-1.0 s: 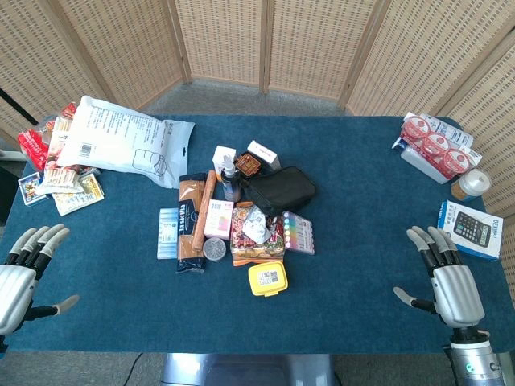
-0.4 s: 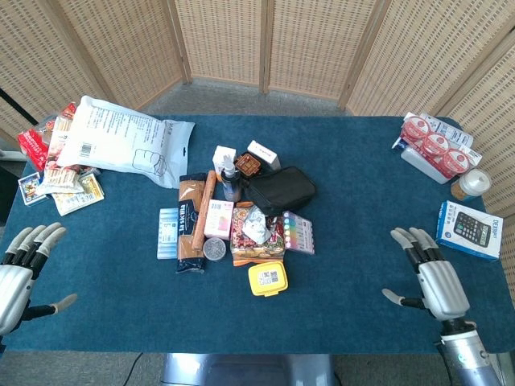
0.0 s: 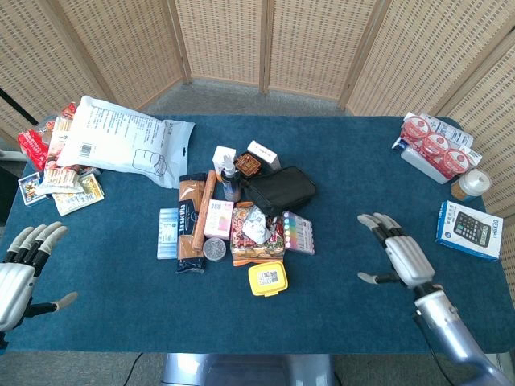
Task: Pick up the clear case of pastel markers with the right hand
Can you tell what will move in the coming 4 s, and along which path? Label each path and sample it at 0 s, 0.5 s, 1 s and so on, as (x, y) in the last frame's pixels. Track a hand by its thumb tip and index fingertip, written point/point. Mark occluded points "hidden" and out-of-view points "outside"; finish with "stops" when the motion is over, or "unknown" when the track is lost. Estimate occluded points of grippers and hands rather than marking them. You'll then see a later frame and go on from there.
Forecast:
clear case of pastel markers: (299, 233) (299, 233) (299, 233) (299, 233) (298, 233) (298, 229) (304, 227) (313, 219) (297, 209)
right robot hand: (358, 274)/(358, 217) (336, 258)/(338, 206) (319, 258)/(320, 207) (307, 255)/(309, 204) (296, 254)/(300, 203) (293, 249)/(297, 202) (297, 248)/(301, 206) (305, 242)/(309, 195) (289, 237)/(290, 179)

